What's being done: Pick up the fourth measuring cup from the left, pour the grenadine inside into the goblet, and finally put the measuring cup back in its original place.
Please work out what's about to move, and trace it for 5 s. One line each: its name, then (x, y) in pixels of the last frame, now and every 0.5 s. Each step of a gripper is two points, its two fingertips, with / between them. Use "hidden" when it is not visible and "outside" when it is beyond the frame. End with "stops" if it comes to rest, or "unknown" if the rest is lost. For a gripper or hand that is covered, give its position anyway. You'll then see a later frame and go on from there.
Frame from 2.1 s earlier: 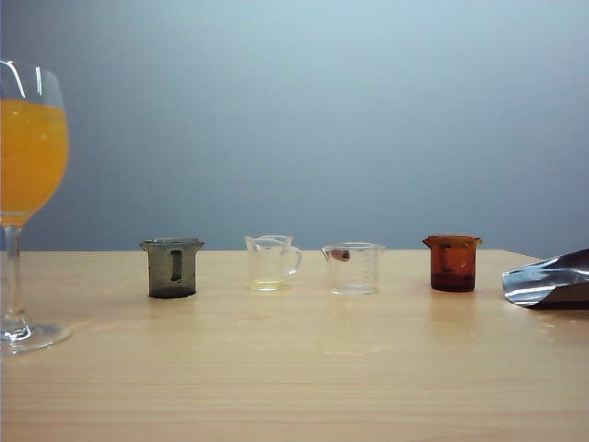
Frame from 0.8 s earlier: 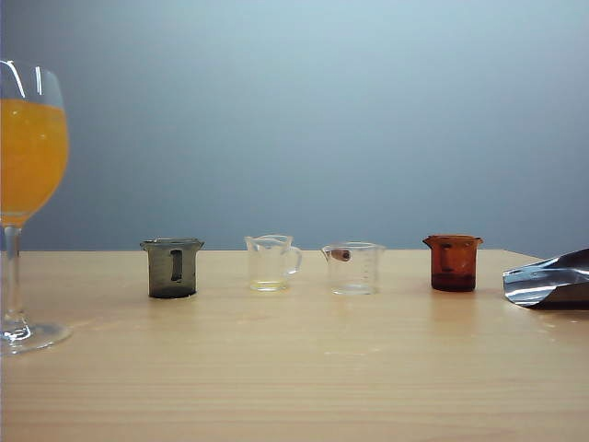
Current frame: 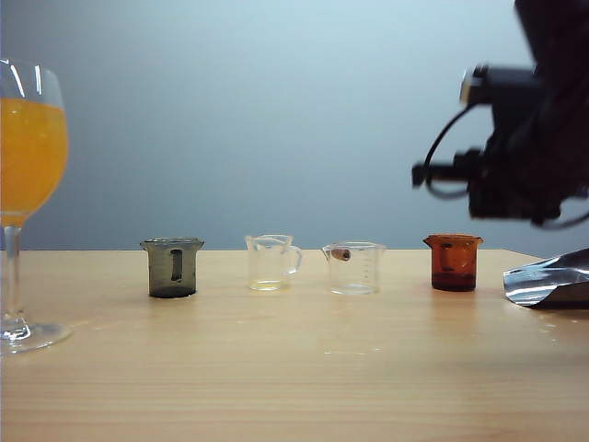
amber measuring cup: (453, 262) (453, 262) (453, 262) (452, 262) (449, 258) (391, 165) (303, 42) (164, 48) (121, 60) (89, 36) (84, 41)
robot's right gripper: (471, 211)/(473, 211) (407, 259)/(479, 254) (421, 262)/(487, 260) (409, 270)/(471, 268) (424, 268)/(458, 267) (392, 159)/(423, 163) (279, 31)/(310, 45) (117, 45)/(157, 57) (80, 45)/(120, 46) (37, 33)/(78, 26) (52, 42)/(86, 24)

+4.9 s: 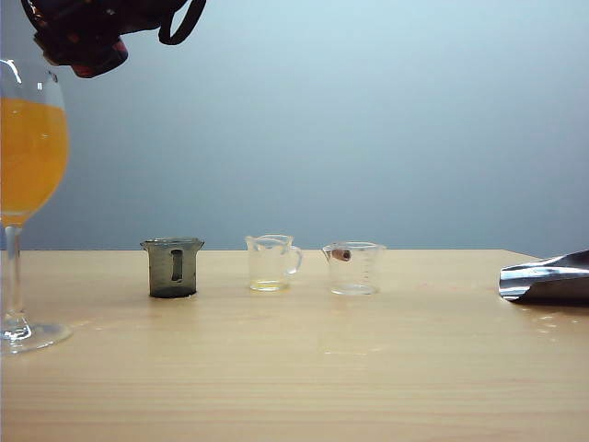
amber measuring cup: (85, 42) (78, 32) (63, 23) (48, 12) (41, 7) (36, 5) (37, 5) (39, 6) (41, 7) stops
robot's right gripper: (52, 42)/(86, 25) (52, 33)/(80, 9) (44, 29)/(71, 2) (37, 17)/outside (31, 17)/outside (20, 19)/outside (19, 31)/outside (25, 33)/outside (29, 34)/outside stops

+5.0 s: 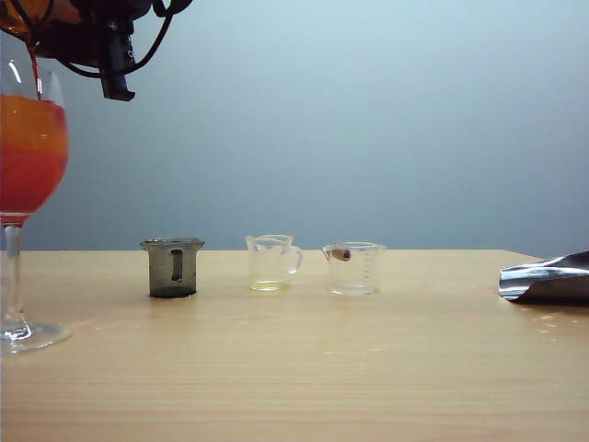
amber measuring cup: (45, 9) (47, 9) (50, 9) (52, 11) (46, 11) (28, 5) (25, 4) (57, 23) (90, 29) (190, 49) (347, 101)
robot's right gripper: (33, 35)/outside (35, 34)/outside (37, 31)/outside (40, 31)/outside (24, 25)/outside (14, 21)/outside (9, 20)/outside (31, 22)/(67, 1) (48, 38)/(113, 38) (142, 30)/(183, 39) (302, 94)/(340, 99)

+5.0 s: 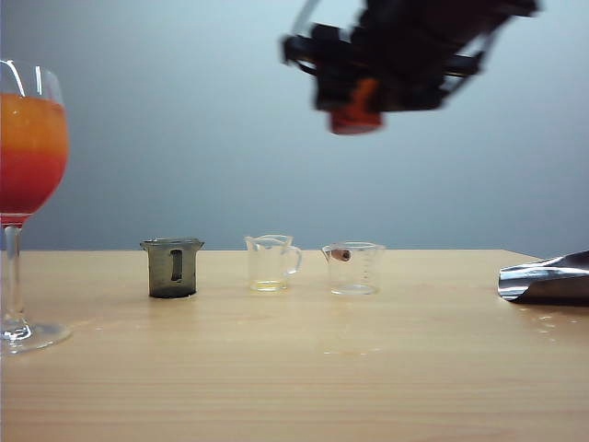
amber measuring cup: (355, 103) (434, 180) (431, 238) (435, 264) (429, 266) stops
robot's right gripper: (317, 98)/(355, 102) (435, 195)/(474, 198) (402, 247)/(437, 248) (410, 268)/(445, 268) (395, 249)/(461, 250) (442, 154)/(458, 157) outside outside outside outside outside

